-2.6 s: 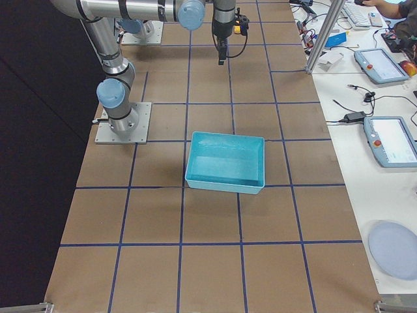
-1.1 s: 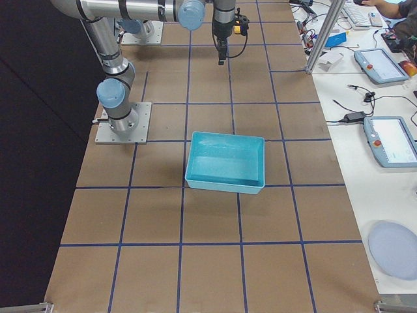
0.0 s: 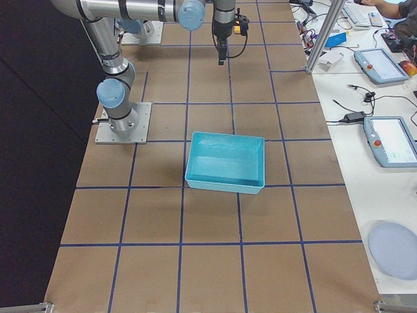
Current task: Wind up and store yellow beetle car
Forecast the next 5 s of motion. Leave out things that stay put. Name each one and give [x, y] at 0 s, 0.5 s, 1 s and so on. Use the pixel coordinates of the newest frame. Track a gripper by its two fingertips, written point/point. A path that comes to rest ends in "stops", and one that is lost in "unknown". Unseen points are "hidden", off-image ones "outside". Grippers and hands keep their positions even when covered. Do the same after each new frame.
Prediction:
robot's left gripper: outside outside outside outside outside outside outside/[214, 2] [224, 1]/[216, 7] [227, 4]/[216, 8] [229, 9]/[216, 12] [234, 15]/[220, 15]

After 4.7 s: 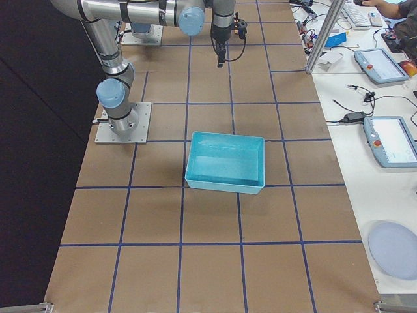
yellow beetle toy car: [238, 29] [238, 29] [238, 29] [238, 29] [238, 29] [238, 29] [238, 29] [238, 29] [239, 32] [240, 36] [240, 38]
robot's left gripper: [230, 12]/[217, 13] [237, 16]/[224, 17] [247, 16]/[234, 17] [247, 21]/[234, 21] [245, 25]/[233, 25] [243, 26]/[236, 26] [242, 24]/[236, 24] [243, 22]/[237, 23] [245, 25]/[239, 25] [244, 31]/[238, 32] [244, 34]/[237, 34]

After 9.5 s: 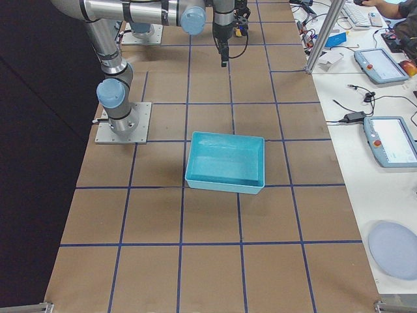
robot's left gripper: [242, 27]/[237, 27] [242, 26]/[236, 27] [242, 26]/[236, 26] [241, 25]/[236, 25] [241, 25]/[236, 25] [242, 25]/[236, 25] [242, 25]/[235, 25] [245, 20]/[232, 20] [238, 3]/[225, 4] outside outside

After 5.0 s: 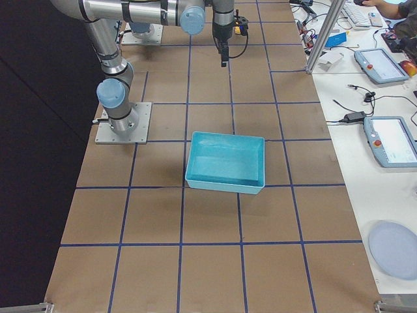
yellow beetle toy car: [238, 29] [238, 29] [238, 29] [238, 29] [238, 29] [238, 29] [238, 29] [238, 30] [238, 31] [238, 32] [239, 38]
robot's left gripper: outside outside/[227, 1] [238, 1]/[230, 6] [240, 4]/[232, 9] [243, 8]/[234, 13] [246, 9]/[237, 14] [246, 13]/[237, 18] [247, 13]/[239, 18] stops

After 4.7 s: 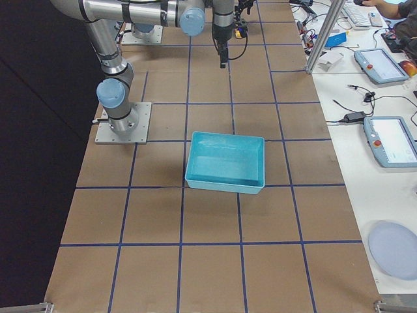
yellow beetle toy car: [238, 33] [240, 42] [242, 50] [244, 61] [246, 74] [248, 85] [249, 87] [249, 89] stops
robot's left gripper: [249, 16]/[241, 21] [249, 13]/[240, 19] [242, 9]/[235, 14] [238, 6]/[233, 12] outside/[227, 2] outside stops
robot's right gripper: [220, 55]/[223, 67] [221, 55]/[223, 67] [221, 55]/[223, 68] [221, 55]/[223, 67] [221, 56]/[223, 68] [220, 56]/[223, 68] [221, 56]/[224, 68] [231, 61]/[239, 72] [240, 71]/[254, 79] [239, 74]/[254, 79] [239, 80]/[255, 82]

